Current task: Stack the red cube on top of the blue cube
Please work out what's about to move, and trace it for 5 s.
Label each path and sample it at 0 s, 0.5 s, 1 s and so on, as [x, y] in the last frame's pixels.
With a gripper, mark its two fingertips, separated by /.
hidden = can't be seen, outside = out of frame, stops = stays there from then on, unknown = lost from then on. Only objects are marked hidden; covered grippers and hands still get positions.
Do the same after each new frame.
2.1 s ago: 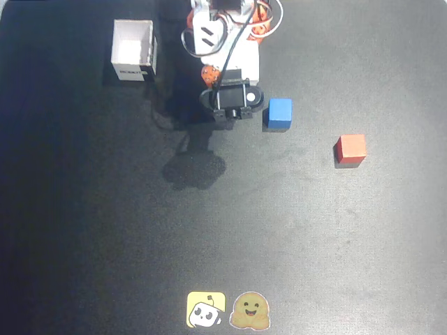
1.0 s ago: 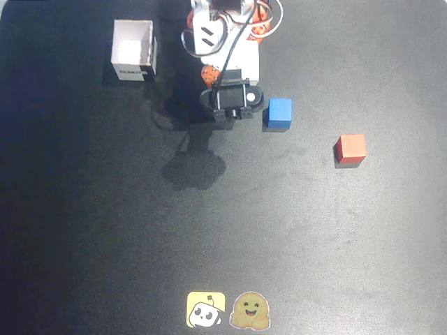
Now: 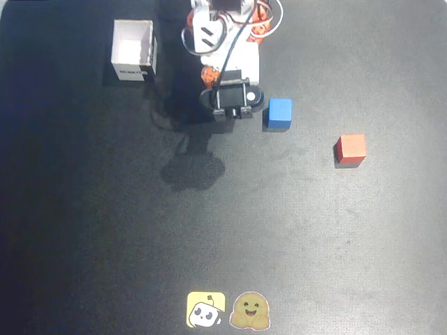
gripper: [237, 113]/[237, 113] [238, 128]/[237, 128] [238, 148]/[238, 148] [269, 162]/[269, 162] [347, 189]/[347, 189] [338, 191]/[338, 191] [338, 190]/[337, 190] [342, 217]/[342, 217] [335, 168]/[335, 168] [354, 145]/[354, 145] [370, 147]/[370, 147]

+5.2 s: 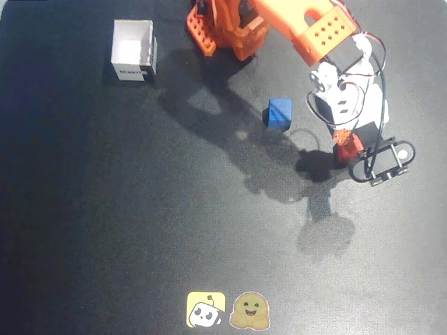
red cube: [351, 149] [351, 149] [351, 149] [351, 149] [349, 148] [347, 146] [337, 137] [286, 130] [275, 142] [267, 125] [270, 116]
gripper: [368, 147]/[367, 148] [365, 156]/[352, 159] [370, 152]/[349, 158] [376, 146]/[354, 153] [370, 144]/[348, 151] [367, 144]/[353, 148] [353, 137]/[338, 139] [309, 138]/[294, 139] [293, 147]/[278, 148] [287, 141]/[272, 143] [286, 121]/[272, 123]

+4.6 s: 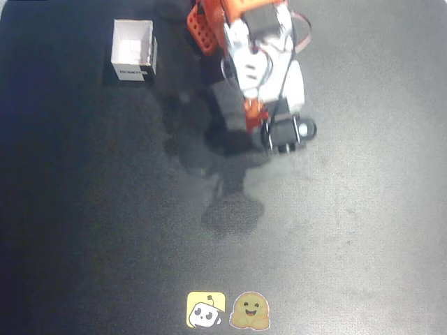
red cube: [265, 121] [271, 115] [272, 113] [273, 111] [275, 110] [277, 109] [279, 109] stops
gripper: [284, 133]/[269, 134] [288, 119]/[274, 122] [288, 118]/[274, 122] [289, 117]/[275, 119] [291, 114]/[276, 116] [291, 114]/[276, 115] [293, 112]/[276, 113] [294, 113]/[266, 115] [300, 134]/[279, 139] [254, 143]/[254, 143] [234, 140]/[233, 140]

